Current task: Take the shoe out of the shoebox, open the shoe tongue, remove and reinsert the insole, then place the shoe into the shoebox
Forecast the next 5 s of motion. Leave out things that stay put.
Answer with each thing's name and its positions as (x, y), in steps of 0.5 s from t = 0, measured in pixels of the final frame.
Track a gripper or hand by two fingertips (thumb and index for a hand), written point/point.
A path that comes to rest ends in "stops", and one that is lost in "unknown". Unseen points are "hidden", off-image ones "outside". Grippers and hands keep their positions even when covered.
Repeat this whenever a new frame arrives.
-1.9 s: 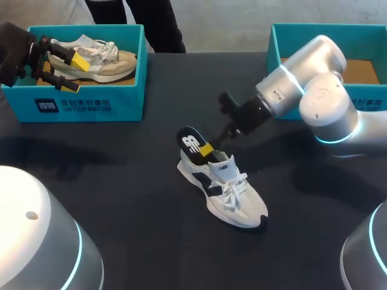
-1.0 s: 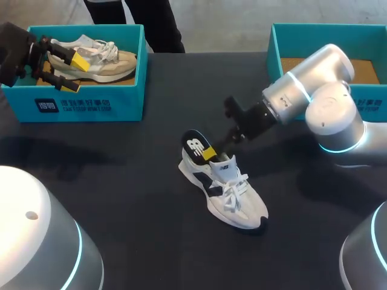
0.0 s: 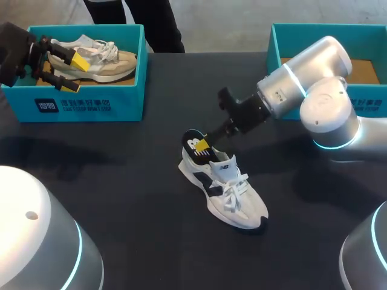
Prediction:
black insole with white logo: (217, 176) (218, 176) (219, 177) (220, 180) stops
robot's right gripper: (196, 149)/(198, 146) (197, 144)/(198, 142) (199, 145)/(199, 144) (204, 151)/(204, 151) (204, 154)/(205, 153) (199, 149)/(200, 146) (200, 148)/(200, 147) (203, 154)/(203, 153) (196, 149)/(200, 144) (192, 149)/(201, 138) (194, 146)/(200, 138)

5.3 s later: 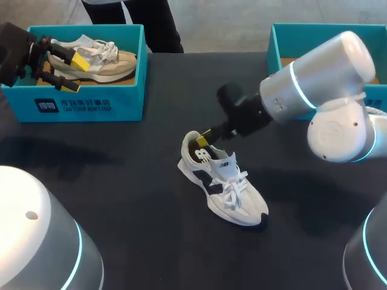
robot's right gripper: (198, 144)/(202, 139) (209, 141)/(209, 141) (205, 136)/(205, 136) (201, 140)/(201, 140) (198, 142)/(198, 142) (198, 146)/(198, 146) (200, 148)/(200, 148) (202, 147)/(202, 147) (204, 147)/(204, 147) stops

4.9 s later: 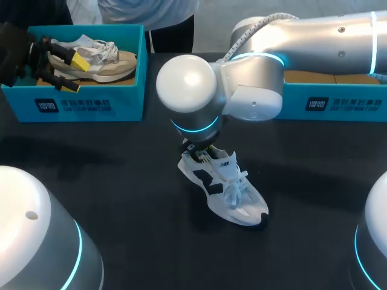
robot's right gripper: (207, 145)/(207, 145) (206, 149)/(206, 149) (205, 154)/(205, 154) (200, 159)/(200, 159) (198, 153)/(198, 153) (200, 150)/(200, 150) (200, 159)/(200, 159) (196, 159)/(196, 159) (201, 156)/(201, 156) (210, 158)/(210, 158) (206, 164)/(216, 157)

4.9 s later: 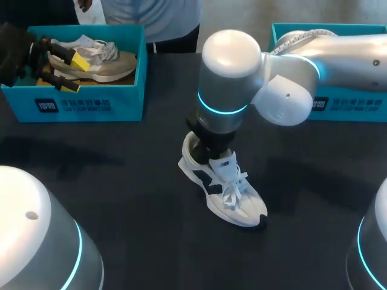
bystander's hand: (80, 8)/(84, 12) (79, 7)/(82, 10) (72, 9)/(75, 13) (66, 9)/(69, 13) (66, 10)/(71, 17) (71, 14)/(76, 19) (77, 15)/(81, 21) (80, 15)/(85, 22) (80, 14)/(84, 21) (77, 14)/(82, 21) (70, 21)/(77, 24)
robot's right gripper: (207, 163)/(215, 157) (204, 167)/(218, 158) (201, 168)/(221, 155) (202, 170)/(225, 156) (205, 172)/(232, 155) (209, 173)/(236, 158) (213, 172)/(241, 157) (221, 170)/(234, 162) (216, 166)/(229, 158) (210, 164)/(221, 156) (207, 163)/(217, 156)

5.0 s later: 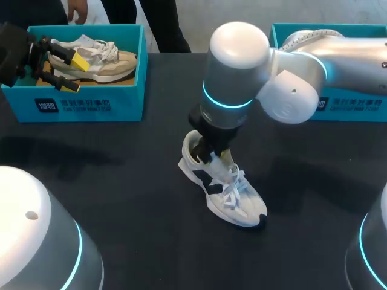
bystander's hand: (70, 21)/(77, 24) (44, 26)/(52, 29) (27, 27)/(37, 31) (34, 17)/(43, 23) (41, 8)/(49, 14) (26, 10)/(31, 15) (1, 18)/(4, 22) (1, 7)/(4, 10) stops
robot's right gripper: (207, 163)/(217, 156) (210, 158)/(220, 151) (210, 159)/(218, 153) (208, 161)/(214, 156) (206, 148)/(214, 140) (205, 142)/(212, 118) (213, 142)/(206, 112) (211, 137)/(200, 110) (201, 137)/(179, 115) (194, 136)/(173, 117) (194, 141)/(173, 122)

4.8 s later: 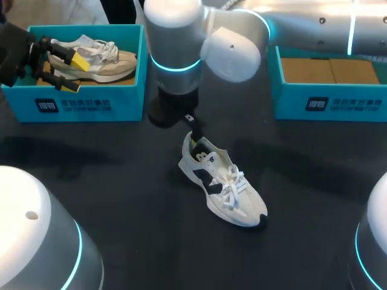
white sneaker with black logo: (223, 182) (223, 182) (223, 182) (223, 182) (224, 181) (225, 179) (226, 179) (226, 180) (227, 170) (230, 163) (239, 158)
black insole with white logo: (221, 182) (221, 182) (221, 182) (221, 182) (222, 182) (223, 180) (224, 180) (224, 181) (225, 171) (228, 164) (238, 159)
robot's right gripper: (194, 140)/(173, 121) (195, 143)/(175, 124) (197, 144)/(177, 125) (194, 149)/(178, 133) (194, 152)/(179, 138) (192, 153)/(182, 143) (189, 151)/(186, 147) (190, 151)/(187, 147) (194, 140)/(191, 136) (201, 127)/(198, 123) (218, 119)/(216, 114)

